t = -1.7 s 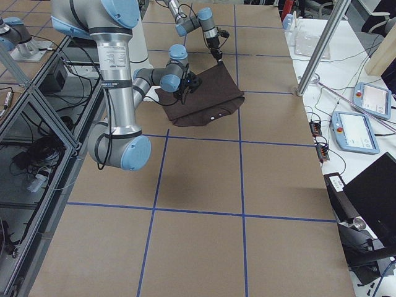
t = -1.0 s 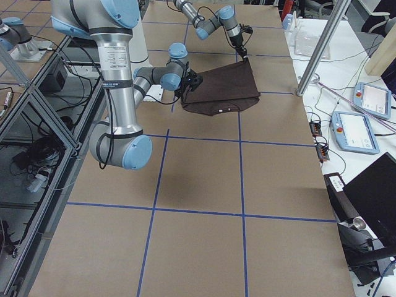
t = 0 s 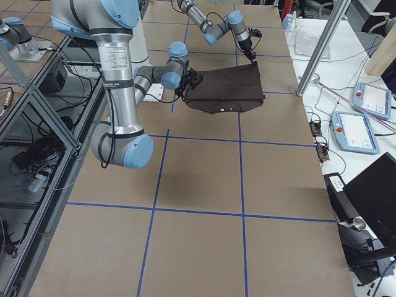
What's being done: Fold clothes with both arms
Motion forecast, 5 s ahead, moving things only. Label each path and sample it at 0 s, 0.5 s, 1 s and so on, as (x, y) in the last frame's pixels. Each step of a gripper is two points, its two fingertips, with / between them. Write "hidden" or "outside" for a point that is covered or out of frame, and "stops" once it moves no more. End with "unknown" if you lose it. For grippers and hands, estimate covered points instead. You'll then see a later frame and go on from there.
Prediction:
robot's left gripper: (253, 65)/(253, 65) (258, 66)/(259, 67) (247, 60)/(251, 62) (239, 54)/(243, 55) stops
robot's right gripper: (192, 86)/(182, 96) (194, 84)/(184, 94) (200, 80)/(191, 91) (200, 84)/(193, 94) (196, 90)/(192, 98) (193, 93)/(190, 101) (191, 98)/(188, 106) (191, 105)/(189, 113) (191, 101)/(189, 109) (195, 98)/(193, 106) (204, 105)/(203, 112)

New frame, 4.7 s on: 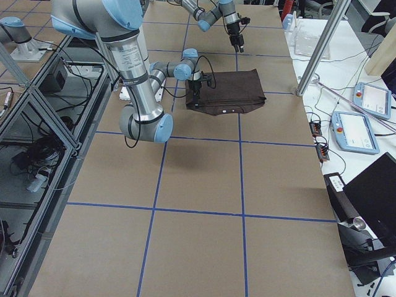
robot's right gripper: (197, 100)/(196, 108) (207, 106)/(207, 113) (208, 115)/(207, 123) (210, 106)/(208, 114) (207, 103)/(201, 111) (202, 107)/(197, 115) (201, 110)/(196, 117) (199, 112)/(197, 116) (198, 112)/(198, 113) (198, 111)/(197, 111) (188, 105)/(188, 105)

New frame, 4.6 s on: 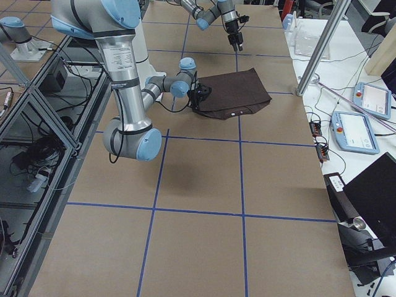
dark brown shirt: (229, 94) (220, 96) (212, 97) (210, 98) (210, 98) (210, 98) (210, 97) (209, 96) (207, 95) (213, 95) (219, 95)
robot's left gripper: (236, 51)/(241, 51) (228, 51)/(233, 50) (203, 54)/(208, 54) (179, 68)/(184, 69) (174, 75)/(179, 77) (173, 76)/(178, 78) (174, 77)/(177, 78) (174, 74)/(175, 74) (177, 64)/(178, 64) (203, 60)/(203, 60) (222, 65)/(222, 65)
robot's right gripper: (198, 110)/(197, 110) (185, 104)/(185, 104) (172, 100)/(172, 100) (171, 100)/(170, 100) (170, 100)/(170, 100) (171, 100)/(170, 100) (171, 100)/(170, 100) (171, 98)/(170, 98) (176, 89)/(175, 89) (201, 88)/(201, 89) (220, 95)/(220, 95)

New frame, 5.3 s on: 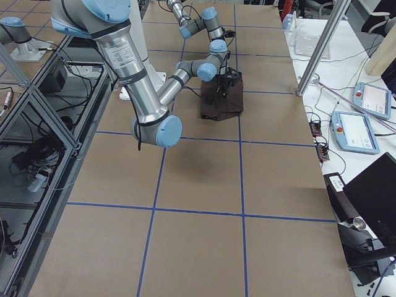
robot's left gripper: (227, 67)/(228, 67) (239, 73)/(239, 73) (240, 63)/(245, 63) (228, 73)/(230, 73) (227, 82)/(227, 82) (245, 80)/(246, 80) (260, 71)/(260, 71) (244, 54)/(244, 54) (245, 32)/(245, 32) (240, 12)/(240, 13) (237, 5)/(235, 9)
robot's right gripper: (225, 97)/(225, 97) (236, 99)/(234, 102) (242, 89)/(235, 99) (238, 88)/(231, 100) (235, 88)/(228, 99) (232, 87)/(225, 98) (230, 87)/(222, 98) (235, 101)/(230, 112) (241, 122)/(240, 137) (241, 137)/(242, 153) (241, 143)/(243, 160)

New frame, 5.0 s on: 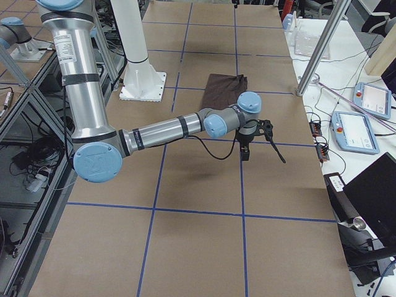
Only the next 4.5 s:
robot's left gripper: (237, 6)/(235, 9) (236, 2)/(234, 7) (232, 3)/(229, 9) (229, 4)/(226, 10) (228, 4)/(225, 10) (227, 4)/(224, 10) (227, 5)/(224, 10) (225, 6)/(222, 11) (223, 4)/(222, 8) outside/(225, 2)
robot's right gripper: (241, 143)/(243, 159) (240, 148)/(243, 165) (239, 151)/(241, 169) (238, 152)/(241, 170) (238, 153)/(241, 170) (238, 153)/(241, 170) (237, 154)/(240, 171) (236, 155)/(239, 172) (234, 156)/(236, 174) (233, 157)/(236, 174)

